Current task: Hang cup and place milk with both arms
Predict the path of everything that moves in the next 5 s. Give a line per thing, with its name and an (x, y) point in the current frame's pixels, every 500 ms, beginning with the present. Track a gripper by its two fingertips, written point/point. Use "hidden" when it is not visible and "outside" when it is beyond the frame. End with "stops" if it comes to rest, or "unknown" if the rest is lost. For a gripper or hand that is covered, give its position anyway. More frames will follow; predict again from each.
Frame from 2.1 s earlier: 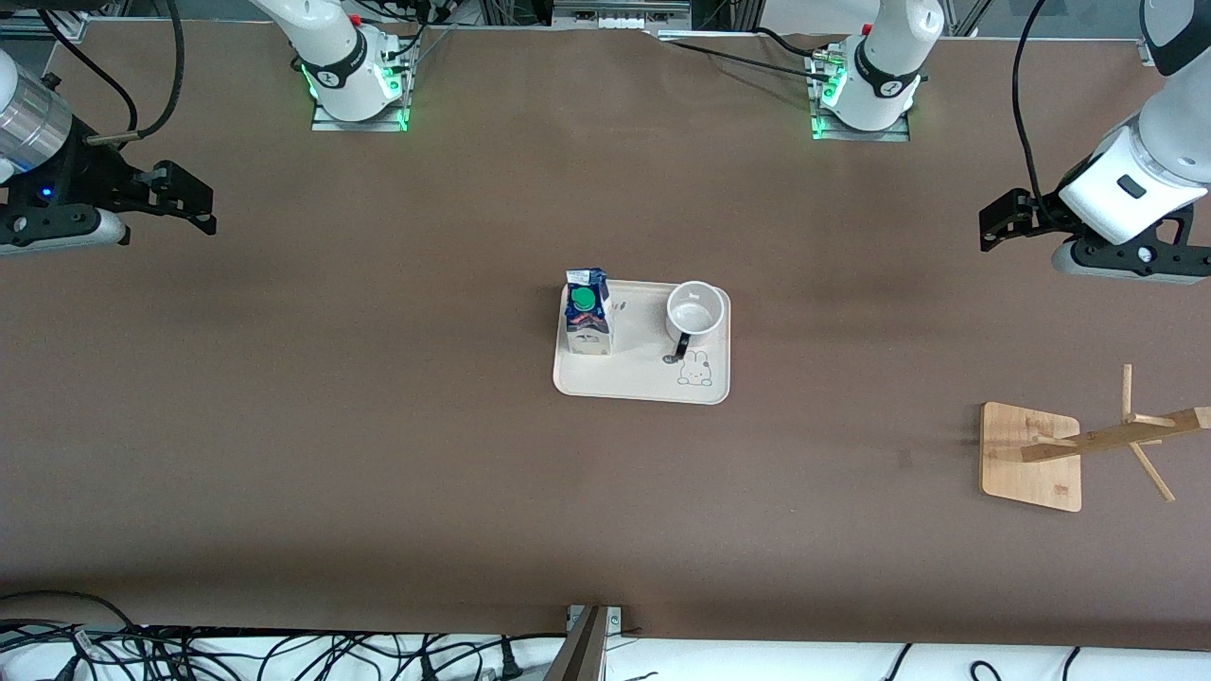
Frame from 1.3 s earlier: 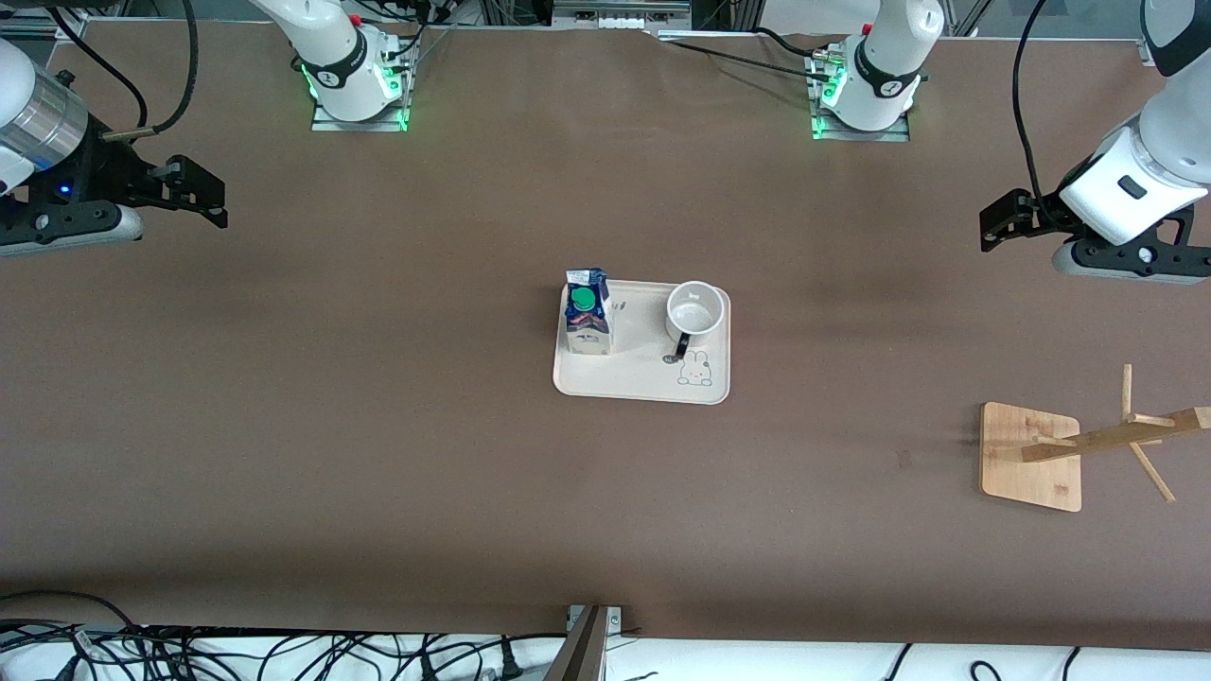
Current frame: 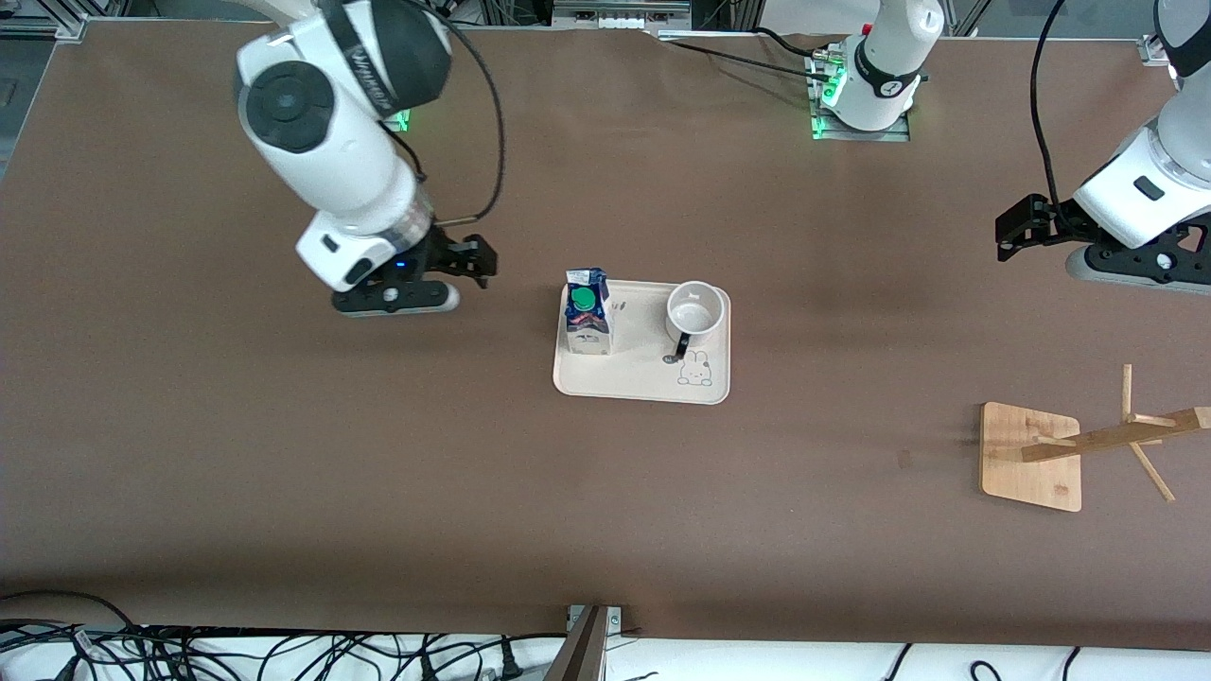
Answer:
blue and white milk carton: (588, 312) (588, 312) (588, 312) (588, 312) (588, 312) (587, 314) (585, 316) (511, 316) (389, 321) (325, 322) (317, 320)
robot's left gripper: (1004, 254)/(1084, 264) (1013, 254)/(1094, 267) (1006, 254)/(1086, 268) (1001, 258)/(1082, 273) (977, 256)/(1054, 274) (962, 257)/(1033, 274) (914, 278)/(977, 297) (841, 326)/(898, 346) (724, 315)/(779, 331) (663, 290)/(713, 307) (655, 287)/(695, 300)
robot's right gripper: (415, 287)/(480, 284) (523, 283)/(584, 288) (554, 287)/(610, 296) (553, 296)/(607, 305) (554, 298)/(606, 306) (563, 301)/(598, 307) (567, 303)/(594, 308) (495, 299)/(526, 301) (339, 321)/(371, 317) (268, 319)/(299, 314) (277, 322)/(309, 317)

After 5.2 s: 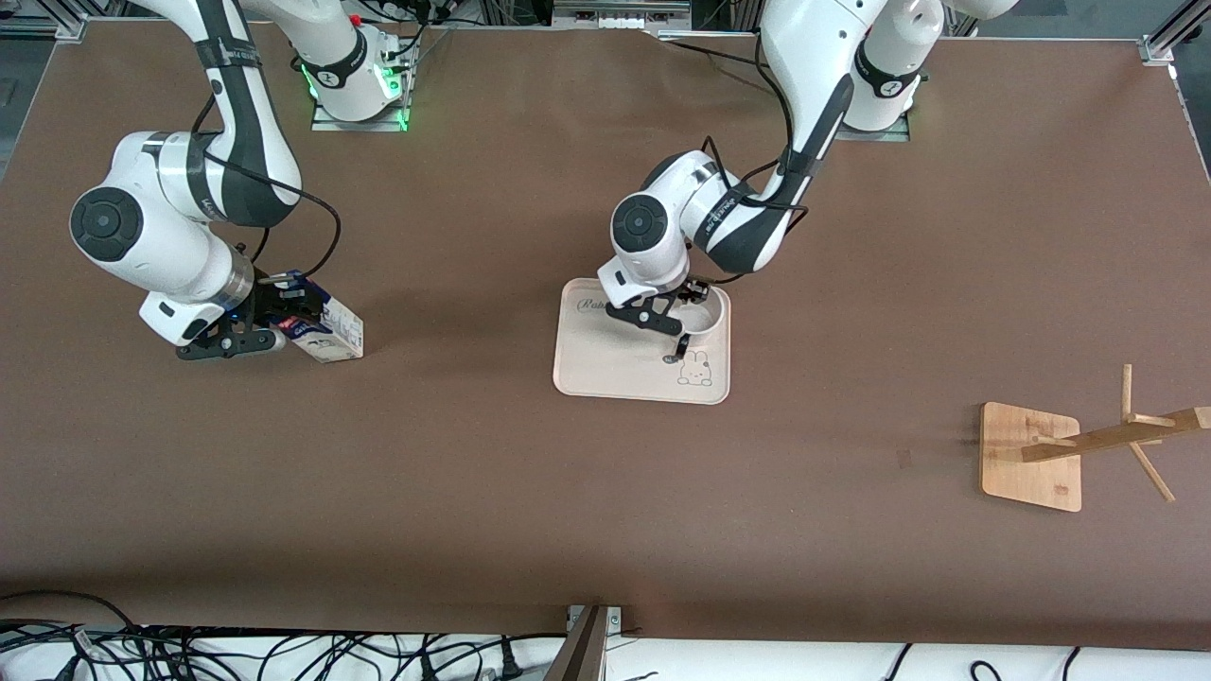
white smiley mug with black handle: (694, 314) (698, 318) (828, 337) (965, 358) (1057, 363) (1085, 365) (1098, 366) (1110, 368) (1122, 369) (1118, 399) (1115, 429)
robot's left gripper: (662, 291)/(686, 298) (667, 309)/(670, 309) (791, 338)/(795, 338) (951, 345)/(955, 346) (1047, 338)/(1052, 339) (1078, 338)/(1083, 340) (1076, 341)/(1081, 342) (1090, 344)/(1095, 345) (1111, 344)/(1116, 345) (1098, 347)/(1128, 354) (1002, 301)/(1074, 315)
robot's right gripper: (267, 322)/(313, 316) (244, 313)/(303, 305) (163, 255)/(232, 247) (150, 217)/(223, 208) (127, 217)/(202, 210) (116, 223)/(191, 216) (97, 229)/(175, 222) (102, 231)/(181, 223) (106, 234)/(184, 226) (129, 235)/(207, 224) (143, 234)/(221, 220)

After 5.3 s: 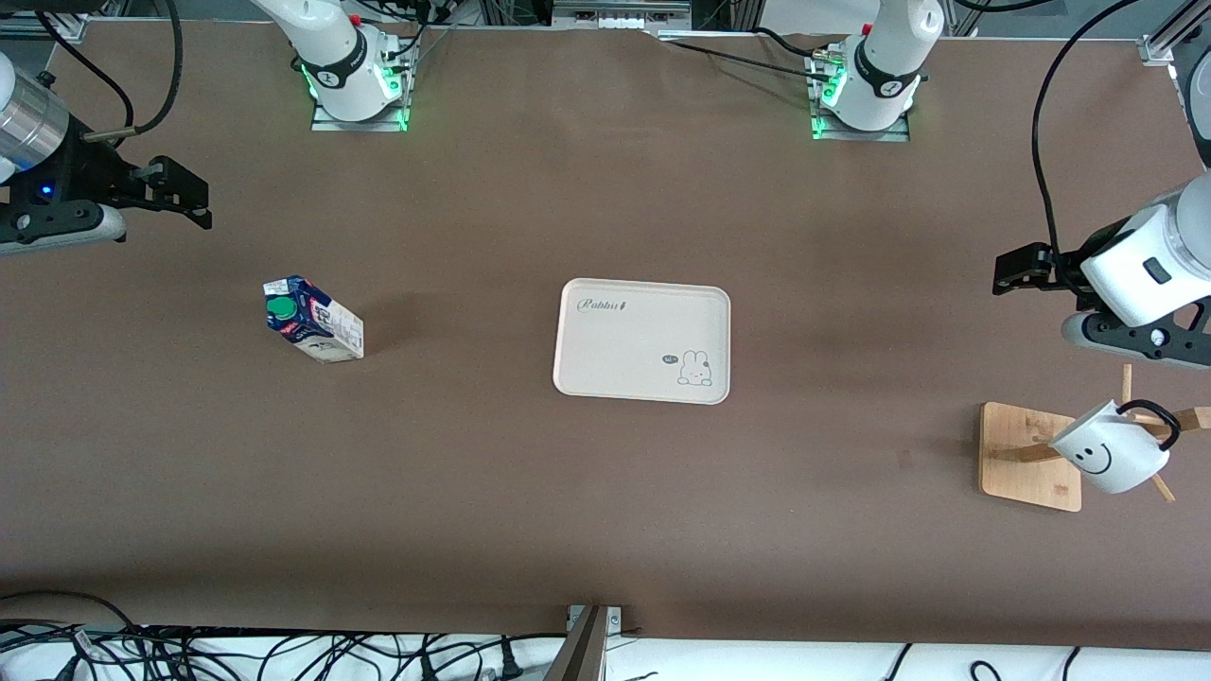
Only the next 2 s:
white smiley mug with black handle: (1113, 446) (1110, 440) (1108, 433) (1106, 427) (1105, 421)
robot's left gripper: (998, 287)/(1074, 302) (994, 264)/(1073, 276) (1001, 260)/(1077, 268) (990, 257)/(1066, 265) (991, 265)/(1066, 273)

